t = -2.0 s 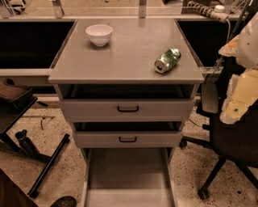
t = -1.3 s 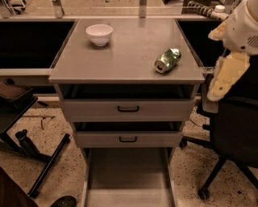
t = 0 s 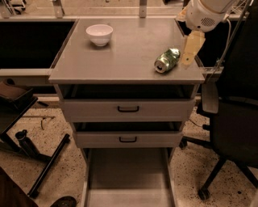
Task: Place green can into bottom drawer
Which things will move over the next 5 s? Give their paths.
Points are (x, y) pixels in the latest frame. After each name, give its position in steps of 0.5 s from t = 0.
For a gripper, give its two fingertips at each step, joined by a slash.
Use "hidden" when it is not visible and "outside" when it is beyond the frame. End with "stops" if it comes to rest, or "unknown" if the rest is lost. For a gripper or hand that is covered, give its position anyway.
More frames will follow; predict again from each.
green can: (167, 61) (167, 61) (167, 61) (167, 60) (166, 60) (165, 58) (165, 55) (166, 52) (171, 38) (175, 27) (168, 45)
robot gripper: (184, 66)/(176, 18) (179, 65)/(171, 18) (173, 63)/(166, 18) (172, 66)/(164, 25) (170, 69)/(162, 32) (166, 68)/(160, 40) (164, 64)/(159, 44) (163, 61)/(160, 42) (168, 49)/(166, 26) (171, 41)/(172, 13) (164, 59)/(165, 30)

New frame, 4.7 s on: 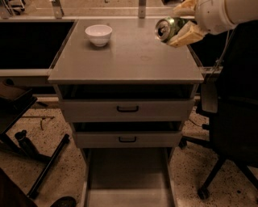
green can: (173, 30) (165, 53) (156, 77) (158, 99) (155, 134) (146, 146) (141, 150) (143, 160) (146, 173) (142, 177) (138, 179)
robot gripper: (169, 44)/(171, 14) (162, 67)/(162, 39) (155, 89)/(154, 63) (157, 112)/(158, 87) (154, 147)/(155, 122) (146, 157)/(145, 134) (142, 161)/(141, 139) (144, 170)/(143, 149) (146, 182)/(146, 163) (143, 186)/(143, 168) (139, 188)/(139, 171)

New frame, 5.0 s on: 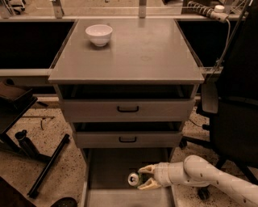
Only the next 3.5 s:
green can: (138, 179) (133, 180) (128, 181) (125, 182) stops
robot gripper: (139, 188)/(139, 171) (134, 188)/(134, 173) (129, 189)/(130, 174) (126, 189)/(127, 175) (126, 189)/(128, 176) (127, 190)/(129, 176) (127, 190)/(129, 176) (127, 186)/(130, 175)

